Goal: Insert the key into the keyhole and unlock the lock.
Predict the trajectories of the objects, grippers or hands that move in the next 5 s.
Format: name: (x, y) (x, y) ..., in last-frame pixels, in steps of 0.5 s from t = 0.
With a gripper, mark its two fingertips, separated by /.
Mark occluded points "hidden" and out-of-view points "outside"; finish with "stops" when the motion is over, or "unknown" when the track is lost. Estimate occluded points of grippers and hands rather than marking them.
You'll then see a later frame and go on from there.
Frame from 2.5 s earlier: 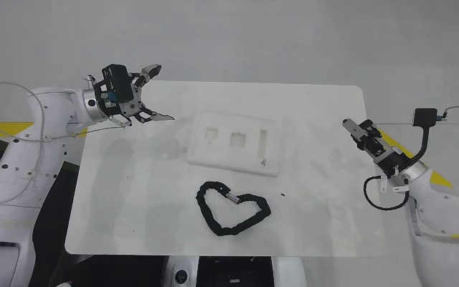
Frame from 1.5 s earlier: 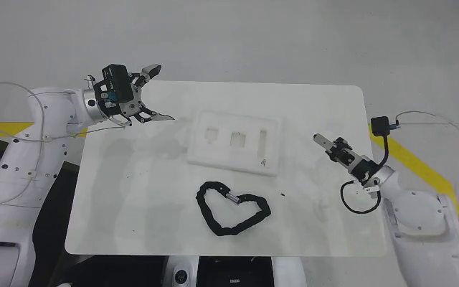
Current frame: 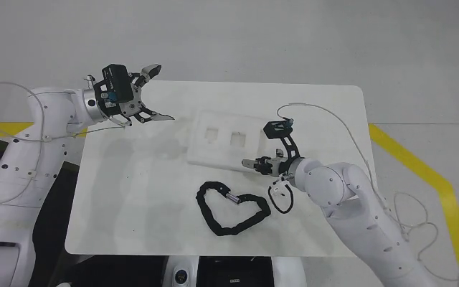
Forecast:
small metal key: hidden hidden hidden hidden hidden hidden (278, 154) (286, 154) (301, 155) (308, 154) (308, 154)
white foam block: (235, 143) (235, 143) (235, 143) (236, 142) (237, 140) (243, 138) (247, 137) stops
robot's left gripper: (159, 64)/(174, 120) (159, 64)/(174, 120) (159, 64)/(174, 120) (159, 64)/(174, 120) (159, 64)/(174, 120) (159, 64)/(174, 120) (159, 64)/(174, 120) (159, 64)/(174, 120) (159, 64)/(174, 120) (171, 73)/(181, 129) (218, 134)/(209, 184)
robot's right gripper: (240, 163)/(273, 157) (247, 162)/(266, 160) (250, 161)/(266, 160) (256, 159)/(264, 159) (265, 156)/(265, 156) (275, 146)/(276, 146) (278, 143)/(279, 143) (281, 150)/(282, 150) (309, 149)/(310, 149) stops

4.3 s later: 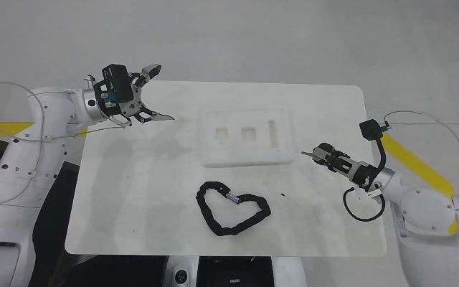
small metal key: (308, 154) (308, 154) (308, 154) (308, 154) (308, 154) (308, 154) (308, 154) (299, 157) (277, 165) (261, 170) (254, 172)
black chain lock: (232, 208) (232, 208) (232, 208) (232, 208) (232, 208) (233, 208) (233, 208) (234, 205) (233, 196) (232, 191) (230, 191)
robot's left gripper: (159, 64)/(174, 120) (202, 110)/(201, 163) (230, 160)/(212, 205) (238, 179)/(213, 218) (240, 180)/(215, 216) (239, 188)/(226, 207) (236, 191)/(230, 200) (241, 187)/(239, 191) (240, 169)/(239, 173) (238, 162)/(238, 166) (238, 162)/(238, 166)
robot's right gripper: (312, 149)/(312, 149) (312, 149)/(312, 149) (312, 149)/(312, 149) (312, 149)/(312, 149) (312, 149)/(312, 149) (312, 149)/(312, 149) (312, 149)/(312, 149) (312, 149)/(312, 149) (281, 162)/(281, 162) (262, 162)/(262, 162) (260, 161)/(261, 161)

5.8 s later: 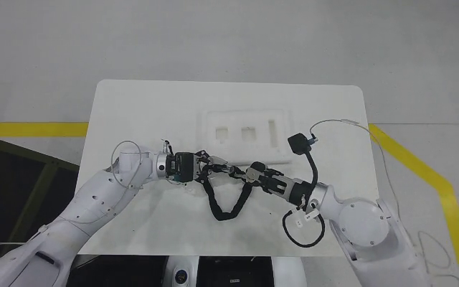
small metal key: (242, 174) (239, 173) (239, 171) (238, 171) (236, 170) (234, 170) stops
robot's right gripper: (245, 170)/(245, 170) (243, 169)/(243, 169) (242, 166)/(243, 166) (242, 166)/(242, 166) (240, 164)/(240, 164) (235, 164)/(236, 164) (226, 163)/(244, 165) (231, 171)/(256, 174) (238, 171)/(240, 171) (238, 170)/(238, 170) (235, 170)/(236, 170)

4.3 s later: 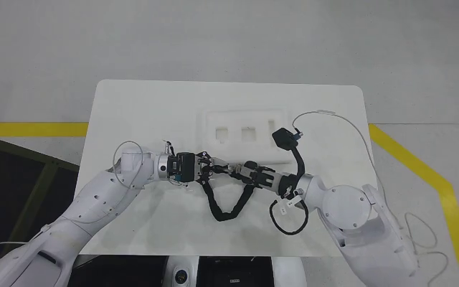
black chain lock: (227, 192) (225, 192) (225, 192) (221, 190) (218, 190) stops
robot's right gripper: (239, 170)/(239, 170) (235, 172)/(235, 172) (228, 169)/(245, 171) (235, 175)/(253, 170) (235, 191)/(254, 163) (236, 205)/(250, 159) (243, 200)/(253, 149) (236, 193)/(241, 152) (232, 187)/(234, 163) (226, 175)/(226, 175) (220, 177)/(220, 177)

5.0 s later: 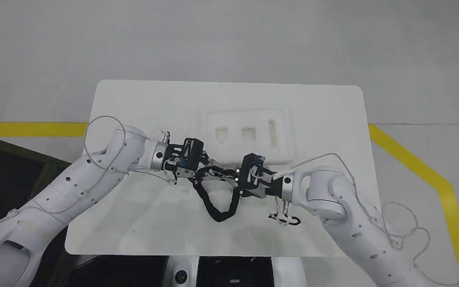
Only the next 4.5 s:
small metal key: (227, 170) (225, 170) (224, 171) (222, 170) (213, 145) (212, 154) (208, 153) stops
black chain lock: (217, 192) (217, 192) (217, 192) (217, 192) (214, 183) stops
robot's left gripper: (225, 170)/(224, 174) (224, 169)/(223, 173) (224, 170)/(223, 174) (223, 167)/(222, 171) (207, 142)/(207, 146) (206, 133)/(208, 155) (197, 105)/(204, 153) (142, 61)/(171, 110) (119, 43)/(155, 91) (119, 43)/(155, 91)
robot's right gripper: (220, 177)/(220, 177) (216, 192)/(225, 162) (220, 179)/(223, 171) (222, 174)/(222, 173) (223, 194)/(241, 156) (231, 200)/(255, 154) (247, 182)/(273, 139) (277, 141)/(315, 104) (284, 125)/(328, 88) (284, 125)/(328, 89)

